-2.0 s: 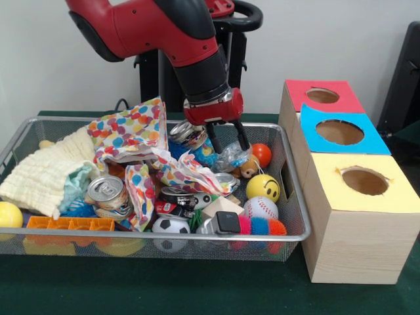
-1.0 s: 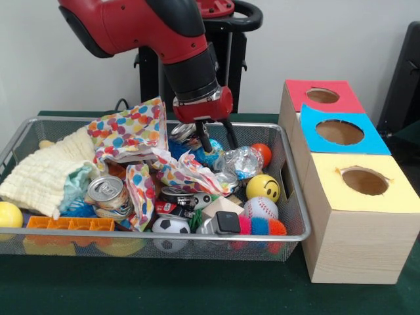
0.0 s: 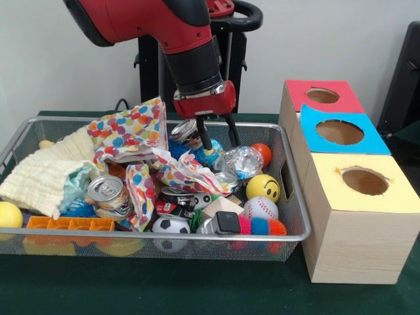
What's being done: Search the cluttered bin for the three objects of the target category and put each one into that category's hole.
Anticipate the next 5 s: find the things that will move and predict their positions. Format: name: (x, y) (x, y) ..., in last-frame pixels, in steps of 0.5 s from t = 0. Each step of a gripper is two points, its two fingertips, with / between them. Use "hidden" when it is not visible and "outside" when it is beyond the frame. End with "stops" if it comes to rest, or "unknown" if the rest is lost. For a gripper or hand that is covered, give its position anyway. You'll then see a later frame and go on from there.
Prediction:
gripper: (232, 145)/(212, 148) (235, 142)/(215, 144) (224, 140)/(206, 140) (226, 135)/(210, 134) (231, 128)/(216, 126) (230, 130)/(216, 128) (239, 132)/(224, 131) (252, 133)/(237, 132) (251, 137)/(236, 136) (255, 137)/(240, 137) (268, 137)/(253, 138)

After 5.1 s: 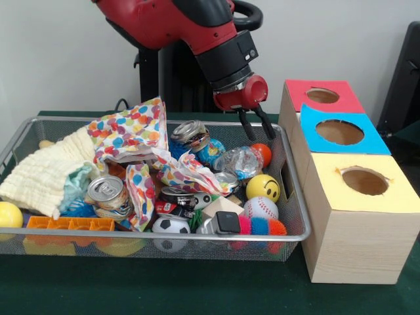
gripper: (269, 137)/(255, 138) (277, 137)/(263, 138) (286, 138)/(271, 139) (289, 141)/(273, 141) (275, 143)/(260, 142) (262, 145)/(247, 143) (249, 146)/(236, 144) (247, 146)/(234, 144) (244, 149)/(231, 147) (234, 151)/(223, 149) (226, 152)/(216, 149)

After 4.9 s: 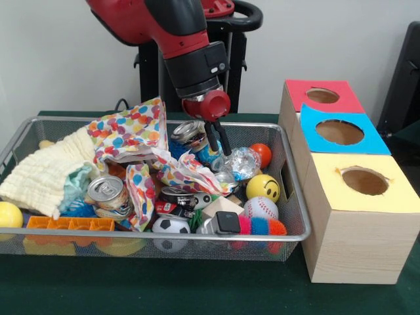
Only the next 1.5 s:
gripper: (227, 152)/(217, 149) (231, 152)/(221, 149) (236, 152)/(226, 150) (237, 152)/(227, 150)

